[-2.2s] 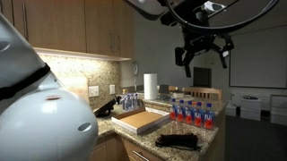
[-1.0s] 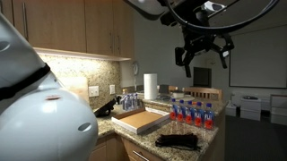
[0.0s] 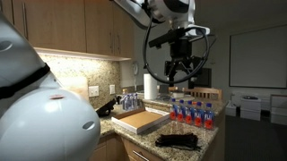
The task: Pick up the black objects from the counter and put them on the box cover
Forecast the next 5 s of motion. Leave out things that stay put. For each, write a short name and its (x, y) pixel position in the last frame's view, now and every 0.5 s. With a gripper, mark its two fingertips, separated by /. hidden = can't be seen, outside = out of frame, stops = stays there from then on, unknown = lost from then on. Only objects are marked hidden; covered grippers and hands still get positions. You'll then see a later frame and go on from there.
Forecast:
gripper: (191, 89)/(173, 87) (178, 98)/(167, 94) (179, 98)/(167, 94) (186, 103)/(175, 97) (178, 115)/(169, 106) (178, 118)/(169, 109) (177, 125)/(169, 116) (176, 139)/(170, 129) (176, 146)/(170, 135) (174, 145)/(168, 135) (174, 150)/(169, 142)

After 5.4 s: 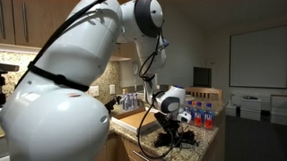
large bundle of black zip ties: (176, 139) (176, 137) (175, 133) (175, 128) (174, 123) (172, 121) (166, 117) (157, 113) (148, 108) (143, 109) (140, 112)
gripper: (172, 146)/(169, 142) (170, 142)/(170, 142) (171, 138)/(171, 137) (171, 133)/(170, 132) (170, 128)/(170, 127) (168, 126)/(167, 125) (164, 123)/(163, 123) (155, 118)/(154, 117) (147, 112)/(146, 112) (140, 113)/(140, 112) (140, 117)/(140, 117)

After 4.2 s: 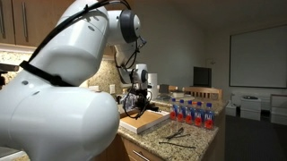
large bundle of black zip ties: (144, 106) (142, 110) (141, 113) (142, 116) (144, 118) stops
gripper: (144, 111)/(143, 111) (140, 114)/(139, 114) (141, 118)/(141, 118) (143, 119)/(142, 118) (145, 119)/(141, 117) (145, 118)/(139, 116) (145, 118)/(139, 115) stops

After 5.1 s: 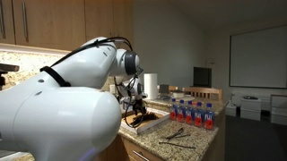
gripper: (143, 118)/(137, 115) (143, 118)/(137, 115) (143, 118)/(137, 115) (143, 118)/(137, 115) (142, 116)/(136, 114) (142, 107)/(136, 105) (149, 100)/(143, 98) (160, 99)/(153, 98) (169, 108)/(162, 106) (174, 122)/(167, 117) (177, 130)/(172, 124)

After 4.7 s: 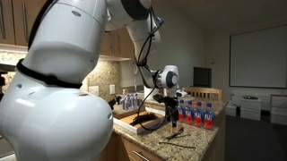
small bunch of black zip ties: (178, 135) (178, 135) (178, 135) (178, 135) (178, 135) (178, 135) (178, 134) (178, 133) (178, 130) (177, 126) (172, 114)
single black zip tie: (175, 134) (175, 134) (175, 134) (175, 134) (175, 134) (175, 134) (175, 134) (175, 133) (174, 131) (172, 128) (171, 124)
gripper: (174, 127)/(169, 121) (180, 130)/(175, 124) (181, 132)/(175, 124) (187, 135)/(180, 127) (185, 135)/(177, 128) (182, 137)/(174, 130) (182, 136)/(176, 131) (181, 134)/(178, 132) (180, 133)/(179, 133) (178, 127)/(177, 126) (175, 114)/(174, 114)

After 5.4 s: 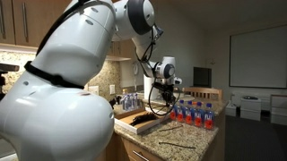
small bunch of black zip ties: (168, 106) (156, 101) (145, 95) (143, 101) (144, 117) stops
gripper: (168, 107)/(168, 107) (154, 98)/(154, 98) (145, 97)/(144, 96) (145, 102)/(143, 101) (147, 101)/(143, 100) (151, 99)/(148, 95) (158, 97)/(155, 93) (171, 97)/(167, 94) (187, 114)/(180, 110) (183, 131)/(177, 125) (181, 142)/(177, 134)

